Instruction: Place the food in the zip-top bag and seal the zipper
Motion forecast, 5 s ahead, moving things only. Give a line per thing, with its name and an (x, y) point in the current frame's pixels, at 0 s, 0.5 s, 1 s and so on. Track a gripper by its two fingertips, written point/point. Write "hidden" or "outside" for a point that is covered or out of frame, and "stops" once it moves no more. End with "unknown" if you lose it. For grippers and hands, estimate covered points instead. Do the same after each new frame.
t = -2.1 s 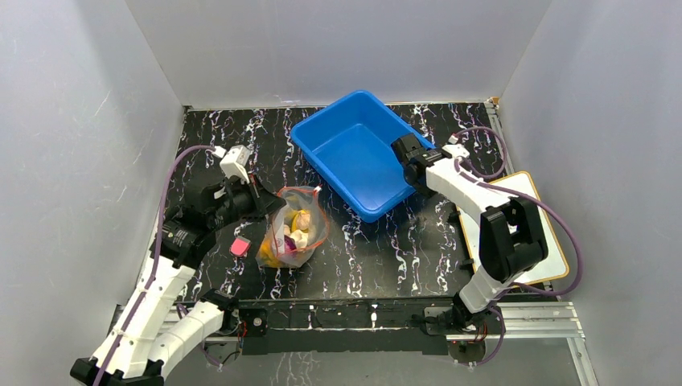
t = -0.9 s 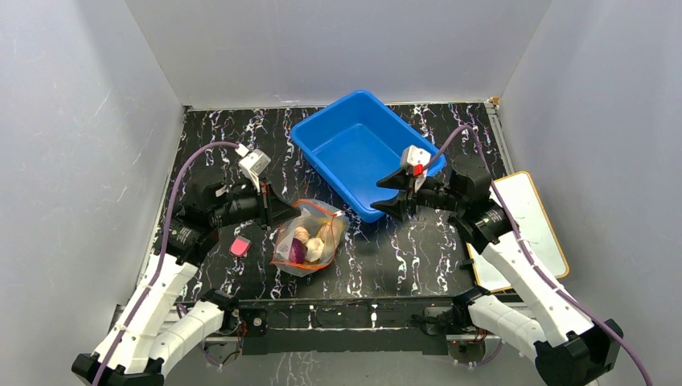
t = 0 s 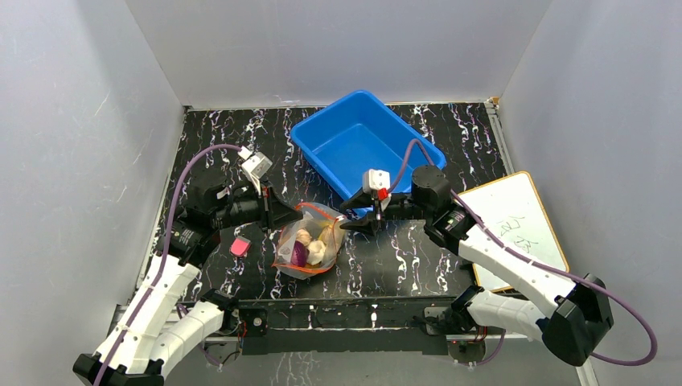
robot's left gripper: (303, 215)/(303, 215) (303, 216)/(303, 216) (303, 217)/(303, 217) (299, 222)/(299, 222) (292, 213)/(300, 223) (300, 192)/(307, 203) (308, 185)/(315, 197) (322, 191)/(328, 202) (329, 193)/(335, 202) (334, 199)/(334, 199) (336, 211)/(336, 211)
robot's right gripper: (339, 226)/(339, 211) (339, 228)/(340, 218) (339, 220)/(339, 220) (341, 209)/(341, 209) (340, 212)/(340, 212) (335, 211)/(335, 211) (327, 209)/(327, 209) (330, 203)/(330, 203) (330, 202)/(330, 202) (333, 200)/(333, 200) (337, 218)/(342, 205)

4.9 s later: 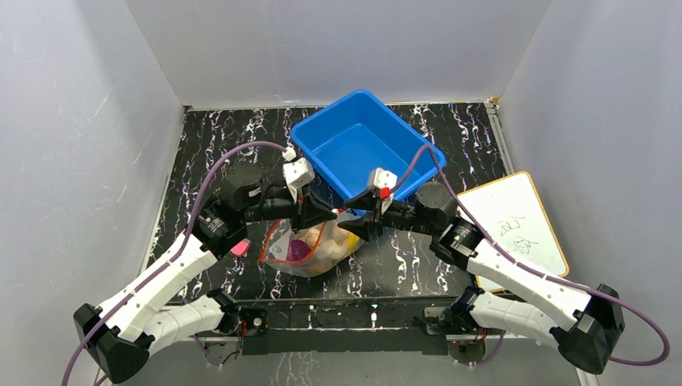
robot's left gripper: (337, 214)/(337, 214) (337, 220)/(337, 220) (330, 220)/(330, 220) (326, 223)/(327, 223) (329, 225)/(329, 225) (330, 220)/(331, 226) (331, 217)/(332, 224) (331, 221)/(331, 221) (330, 223)/(330, 223) (328, 222)/(328, 222) (325, 226)/(325, 227)
robot's right gripper: (337, 223)/(341, 208) (335, 224)/(336, 216) (337, 219)/(337, 219) (337, 229)/(338, 219) (332, 233)/(332, 220) (328, 225)/(328, 225) (328, 226)/(328, 226) (329, 226)/(329, 225) (327, 223)/(327, 223) (329, 220)/(329, 220) (333, 218)/(333, 218)

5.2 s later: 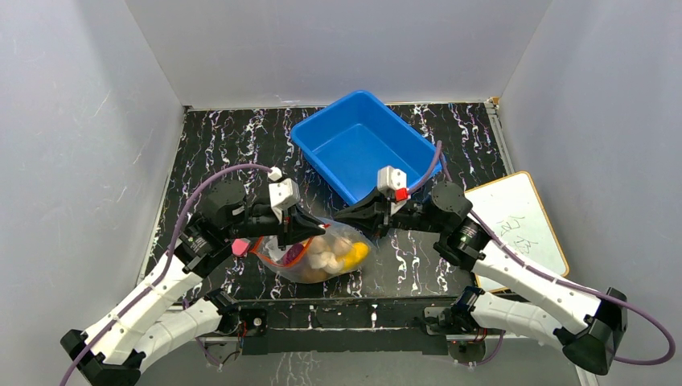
clear zip-top bag with orange zipper and food: (314, 251) (316, 251) (317, 251) (317, 251) (316, 253) (319, 253) (329, 252) (337, 252) stops
robot's right gripper: (333, 219)/(333, 219) (331, 237)/(330, 228) (327, 233)/(327, 231) (328, 228)/(328, 228) (333, 231)/(333, 226) (324, 249)/(323, 231) (319, 231)/(319, 231) (323, 229)/(323, 229) stops

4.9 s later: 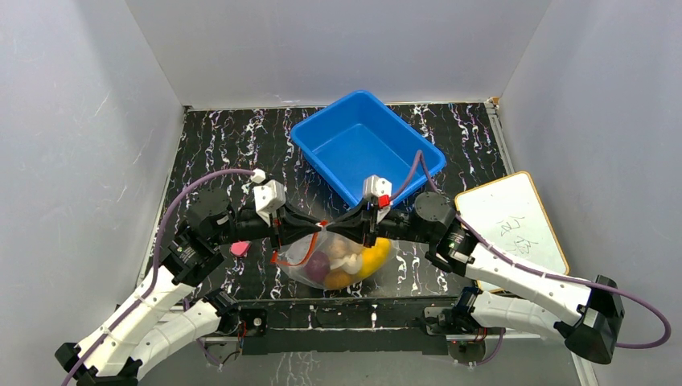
clear zip-top bag with orange zipper and food: (336, 255) (337, 258) (340, 263) (339, 260) (337, 258) (319, 262) (302, 269) (303, 269) (307, 267) stops
robot's left gripper: (321, 225)/(321, 226) (321, 228)/(321, 229) (324, 233)/(324, 233) (323, 232)/(323, 232) (319, 231)/(319, 232) (307, 238)/(307, 238) (299, 248)/(299, 248) (306, 246)/(306, 246) (309, 243)/(309, 244) (303, 241)/(303, 241) (293, 244)/(293, 244)
robot's right gripper: (326, 227)/(326, 227) (328, 234)/(328, 230) (323, 239)/(323, 233) (329, 231)/(329, 231) (332, 225)/(332, 225) (336, 222)/(336, 222) (341, 224)/(341, 223) (324, 248)/(323, 227) (322, 235)/(322, 235) (329, 221)/(329, 221) (339, 218)/(339, 218)

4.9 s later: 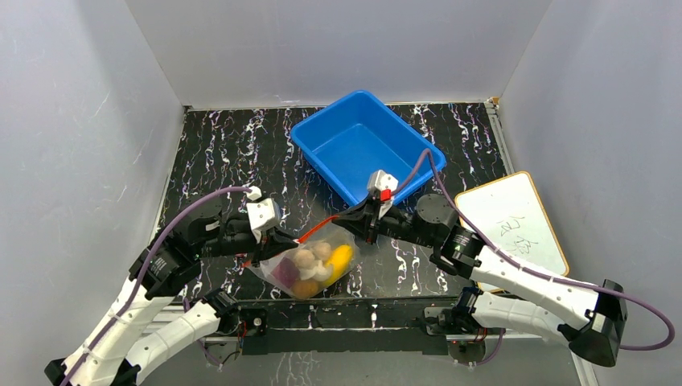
clear zip-top bag with orange zipper and food: (307, 262) (309, 261) (322, 256) (331, 251) (330, 252) (319, 251) (307, 237) (301, 230) (299, 228) stops
robot's left gripper: (298, 243)/(298, 243) (290, 245)/(290, 246) (284, 249)/(285, 249) (281, 248)/(281, 249) (280, 246)/(280, 246) (276, 250)/(276, 250) (254, 228)/(254, 228) (244, 222)/(245, 222) (235, 212)/(263, 207) (243, 200)/(277, 196) (243, 203)/(272, 203)
robot's right gripper: (332, 218)/(332, 218) (345, 216)/(345, 216) (361, 211)/(361, 211) (376, 210)/(376, 210) (378, 212)/(378, 212) (352, 205)/(352, 205) (312, 181)/(316, 174) (313, 189)/(328, 160) (332, 186)/(354, 161) (345, 193)/(370, 181) (350, 189)/(376, 185)

